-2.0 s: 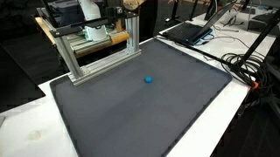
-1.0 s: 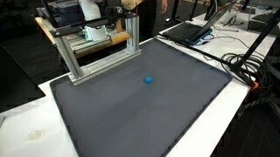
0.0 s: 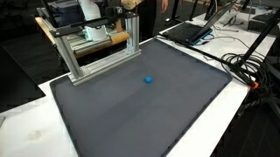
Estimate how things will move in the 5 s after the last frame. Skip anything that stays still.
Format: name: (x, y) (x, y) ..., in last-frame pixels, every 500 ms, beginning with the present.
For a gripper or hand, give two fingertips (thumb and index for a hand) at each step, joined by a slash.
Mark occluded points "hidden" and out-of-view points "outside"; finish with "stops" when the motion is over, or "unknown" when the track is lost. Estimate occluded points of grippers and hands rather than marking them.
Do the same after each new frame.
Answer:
gripper: (110, 1)/outside (109, 7)/(124, 5) (109, 7)/(124, 5) (110, 8)/(125, 6) (110, 11)/(125, 9) (110, 12)/(125, 10) (110, 12)/(124, 10) (112, 14)/(122, 13) stops

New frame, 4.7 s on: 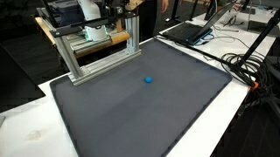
wooden dough roller: (119, 34) (119, 34) (120, 34) (124, 34) (133, 39) (145, 49) (148, 55) (150, 63) (150, 69) (150, 71) (150, 72)
gripper: (110, 15)/(123, 14) (113, 15)/(121, 14) (114, 15)/(121, 14) (117, 13)/(125, 12) (127, 12)/(135, 11) (140, 25)/(148, 23) (143, 31)/(151, 29) (146, 44)/(153, 41) (146, 52)/(154, 50) (146, 54)/(153, 51) (147, 55)/(154, 53)

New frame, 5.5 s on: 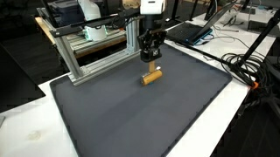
wooden dough roller: (152, 74) (152, 74) (152, 74) (151, 74) (150, 73) (153, 76) (153, 76) (146, 72) (145, 72) (147, 73) (149, 74)
blue play dough: (150, 81) (150, 81) (150, 81) (150, 81) (149, 81) hidden hidden (145, 74) (147, 76) (148, 79) hidden

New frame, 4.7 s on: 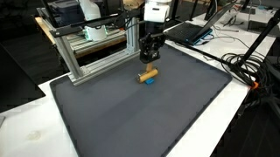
wooden dough roller: (148, 73) (150, 75) (152, 76) (151, 75) (151, 75) (150, 74) (149, 73) (145, 70) (141, 64) (141, 56) (143, 47)
gripper: (147, 59)/(154, 56) (151, 62)/(158, 60) (149, 61)/(157, 58) (149, 60)/(156, 57) (148, 59)/(156, 57) (148, 59)/(155, 56) (147, 58)/(154, 56) (144, 57)/(151, 55) (141, 53)/(147, 51) (140, 23)/(145, 22) (143, 21)/(144, 19)

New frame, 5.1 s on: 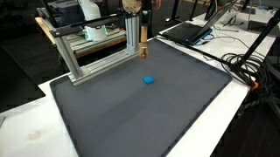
wooden dough roller: (143, 46) (145, 47) (147, 56) (147, 64) (148, 72) (148, 74) stops
human hand: (156, 7)/(157, 10) (160, 10)/(160, 14) (159, 7)/(160, 11) outside outside outside outside outside outside outside (142, 6)/(139, 7)
gripper: (144, 21)/(144, 19) (146, 23)/(145, 21) (151, 36)/(147, 33) (151, 49)/(147, 46) (153, 55)/(148, 51) (154, 58)/(149, 54) stops

